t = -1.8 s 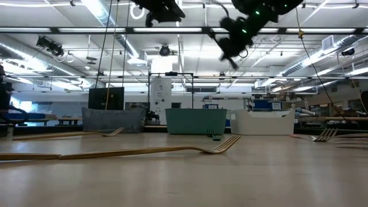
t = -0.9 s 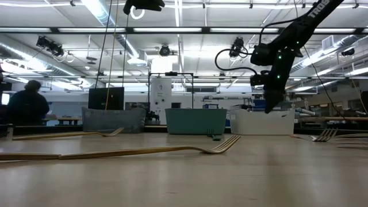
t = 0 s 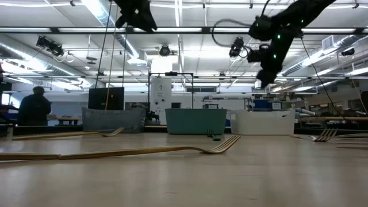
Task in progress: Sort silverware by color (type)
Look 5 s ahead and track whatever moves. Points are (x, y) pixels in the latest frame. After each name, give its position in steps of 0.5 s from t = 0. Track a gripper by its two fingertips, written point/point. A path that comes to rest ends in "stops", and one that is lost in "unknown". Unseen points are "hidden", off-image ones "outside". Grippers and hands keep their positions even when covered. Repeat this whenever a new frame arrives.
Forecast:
red-handled fork: (357, 141) (357, 141) (357, 141) (357, 141) (357, 141) (357, 141) (355, 142) (354, 142) (295, 114) (223, 41) (207, 31)
robot's left gripper: (153, 33)/(157, 30) (142, 61)/(145, 60) (153, 56)/(156, 54) (154, 55)/(157, 54) (154, 55)/(157, 54) (154, 55)/(156, 54) (154, 55)/(156, 54) (154, 55)/(156, 54) (165, 46)/(168, 45) (185, 22)/(188, 17) (203, 29)/(205, 23)
robot's right gripper: (262, 88)/(263, 86) (263, 63)/(265, 63) (311, 58)/(315, 61) (337, 64)/(343, 65) (352, 93)/(358, 94) outside outside outside (282, 110)/(282, 110) (213, 18)/(213, 18) (208, 19)/(208, 20)

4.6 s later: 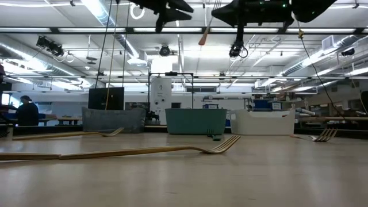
red-handled fork: (209, 24) (206, 32) (206, 36) (205, 40) (173, 60) (119, 90) hidden hidden hidden hidden hidden
robot's left gripper: (191, 18)/(193, 12) (204, 31)/(206, 25) (206, 43)/(208, 38) (209, 40)/(209, 39) (182, 55)/(182, 55) (121, 92)/(121, 92) (115, 102)/(116, 102) (107, 81)/(108, 79) (105, 65)/(105, 61) (140, 38)/(141, 31) (155, 19)/(157, 11)
robot's right gripper: (212, 13)/(212, 14) (207, 22)/(207, 22) (207, 26)/(207, 26) (208, 28)/(208, 29) (210, 29)/(211, 35) (210, 31)/(211, 36) (210, 31)/(211, 37) (205, 23)/(206, 29) (202, 13)/(202, 22) (244, 27)/(245, 41) (257, 60)/(261, 74)

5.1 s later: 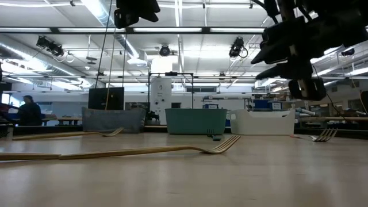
gold fork: (151, 150) (151, 150) (151, 150) (151, 150) (151, 150) (151, 150) (151, 147) (151, 144) (151, 141) (147, 148) (146, 149)
robot's left gripper: (156, 21)/(158, 12) (158, 29)/(160, 21) (159, 33)/(161, 26) (155, 31)/(157, 23) (155, 31)/(157, 23) (155, 31)/(157, 23) (155, 32)/(157, 24) (156, 32)/(157, 24) (155, 32)/(157, 24) (149, 36)/(151, 29) (150, 37)/(151, 30)
robot's right gripper: (252, 63)/(257, 77) (235, 101)/(242, 116) (220, 108)/(227, 123) (228, 124)/(236, 137) (229, 132)/(238, 144) (228, 130)/(238, 143) (222, 124)/(230, 135) (231, 134)/(233, 137) (235, 138)/(235, 138) (257, 116)/(257, 116) (228, 72)/(228, 79)

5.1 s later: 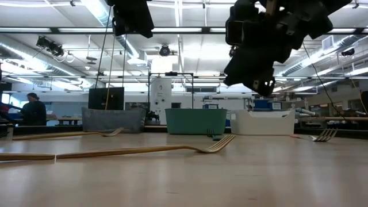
gold fork: (146, 149) (146, 149) (144, 149) (141, 149) (140, 149) (133, 149) (122, 149) (120, 149) (144, 128) (182, 132) (222, 143)
robot's left gripper: (151, 36)/(152, 29) (161, 36)/(163, 29) (149, 53)/(151, 48) (149, 53)/(151, 48) (149, 52)/(151, 48) (149, 52)/(151, 48) (150, 52)/(152, 47) (156, 49)/(158, 44) (160, 46)/(162, 41) (159, 47)/(161, 41) (157, 47)/(159, 42)
robot's right gripper: (225, 73)/(226, 82) (184, 61)/(186, 70) (210, 109)/(208, 116) (231, 132)/(235, 138) (228, 130)/(233, 138) (218, 124)/(224, 133) (204, 113)/(208, 122) (179, 96)/(178, 106) (201, 136)/(201, 146) (252, 141)/(253, 144) (253, 106)/(252, 112)

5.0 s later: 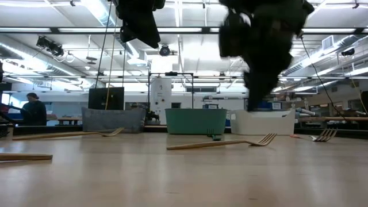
gold fork: (222, 143) (223, 143) (227, 128) (216, 88) (197, 87) hidden hidden hidden hidden hidden hidden
robot's left gripper: (157, 47)/(159, 42) (157, 47)/(159, 42) (158, 49)/(160, 45) (162, 59)/(165, 57) (169, 58)/(171, 56) (166, 61)/(168, 59) (147, 73)/(150, 72) (110, 112)/(112, 112) (94, 121)/(96, 121) (89, 131)/(92, 131) (111, 114)/(112, 113)
robot's right gripper: (253, 106)/(252, 112) (239, 147)/(233, 146) (239, 146)/(239, 146) (216, 83)/(216, 83) (195, 85)/(195, 85) (199, 106)/(201, 106) (207, 71)/(210, 72) (217, 53)/(220, 56) (212, 63)/(215, 66) (209, 60)/(212, 64) (296, 74)/(301, 79)

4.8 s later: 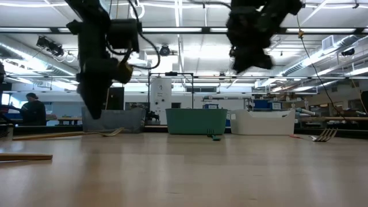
red-handled fork: hidden hidden hidden hidden hidden hidden hidden (215, 54) (193, 54) (183, 61) (175, 71)
robot's left gripper: (96, 119)/(98, 118) (121, 111)/(123, 110) (131, 108)/(134, 106) (132, 108)/(134, 106) (132, 108)/(135, 106) (133, 107)/(136, 105) (170, 80)/(173, 74) (187, 52)/(188, 46) (187, 52)/(189, 44) (187, 51)/(189, 44) (183, 56)/(183, 55)
robot's right gripper: (232, 68)/(235, 73) outside outside outside outside outside (276, 72)/(277, 73) (208, 53)/(209, 54) (189, 56)/(190, 57) (184, 60)/(184, 61) (183, 60)/(186, 64)

